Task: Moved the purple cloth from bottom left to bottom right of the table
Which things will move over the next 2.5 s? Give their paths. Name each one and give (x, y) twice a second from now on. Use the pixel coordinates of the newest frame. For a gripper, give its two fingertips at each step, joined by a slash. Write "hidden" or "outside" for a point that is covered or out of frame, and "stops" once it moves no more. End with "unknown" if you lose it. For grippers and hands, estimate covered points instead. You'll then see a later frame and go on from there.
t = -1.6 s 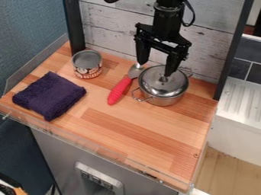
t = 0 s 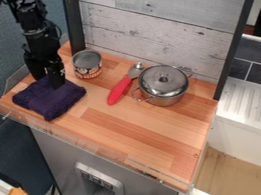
purple cloth: (49, 96) (50, 96) (63, 103) (92, 117) (121, 130) (144, 140)
red-handled metal spoon: (124, 84) (124, 84) (125, 84) (128, 84) (131, 85) (133, 85)
black robot gripper: (40, 79)/(56, 89) (37, 86)/(55, 95) (49, 96)/(70, 106) (77, 109)/(101, 120) (104, 121)/(131, 132) (126, 130)/(155, 142)

